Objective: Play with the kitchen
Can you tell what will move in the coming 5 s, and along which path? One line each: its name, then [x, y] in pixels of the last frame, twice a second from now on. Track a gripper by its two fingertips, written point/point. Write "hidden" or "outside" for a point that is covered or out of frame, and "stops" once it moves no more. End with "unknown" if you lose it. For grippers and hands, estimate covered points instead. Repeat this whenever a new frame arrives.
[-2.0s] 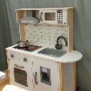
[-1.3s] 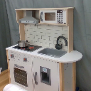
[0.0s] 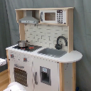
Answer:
gripper: outside/[5, 59] [1, 55]/[7, 57] [3, 56]/[9, 57] [6, 56]/[12, 57] [7, 56]/[13, 57] [7, 55]/[13, 57] [8, 55]/[14, 56] [11, 56]/[11, 56] stops

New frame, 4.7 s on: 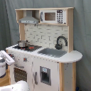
gripper: [11, 56]/[11, 56] [11, 56]/[11, 56] [11, 56]/[11, 56] [11, 55]/[11, 55] [11, 55]/[11, 55] [10, 53]/[13, 59] [9, 54]/[13, 61] [5, 55]/[9, 62] [5, 57]/[9, 63] [4, 57]/[9, 62] [4, 54]/[10, 59]

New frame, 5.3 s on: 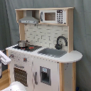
gripper: [4, 52]/[10, 56] [4, 49]/[10, 53] [4, 46]/[10, 49] [4, 43]/[10, 45] [4, 39]/[10, 41] [3, 35]/[10, 36] [5, 32]/[11, 33] [9, 31]/[16, 31] [13, 29]/[20, 30] [19, 27]/[26, 27] [24, 25]/[31, 25]

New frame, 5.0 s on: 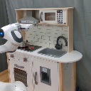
gripper: [24, 25]/[31, 25] [29, 23]/[36, 24] [33, 23]/[40, 24] [36, 22]/[43, 22] [37, 20]/[43, 21] [38, 20]/[44, 20] [38, 20]/[45, 20] [41, 20]/[41, 20] [39, 20]/[39, 20] [38, 21]/[38, 21] [38, 21]/[38, 21]

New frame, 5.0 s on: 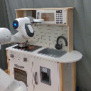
gripper: [38, 21]/[38, 21] [36, 20]/[36, 20] [30, 17]/[30, 17] [24, 15]/[32, 16] [20, 12]/[28, 12] [17, 10]/[25, 11] [15, 9]/[23, 10] [15, 9]/[23, 11] [15, 9]/[23, 12] [14, 10]/[22, 12] [14, 10]/[22, 13]

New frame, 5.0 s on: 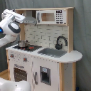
gripper: [14, 10]/[22, 13] [14, 11]/[21, 15] [13, 12]/[20, 17] [13, 12]/[19, 17] [12, 12]/[19, 18] [14, 11]/[19, 18] [16, 11]/[21, 19] [19, 11]/[22, 20] [21, 12]/[24, 20] [24, 12]/[26, 21] [27, 12]/[29, 21]

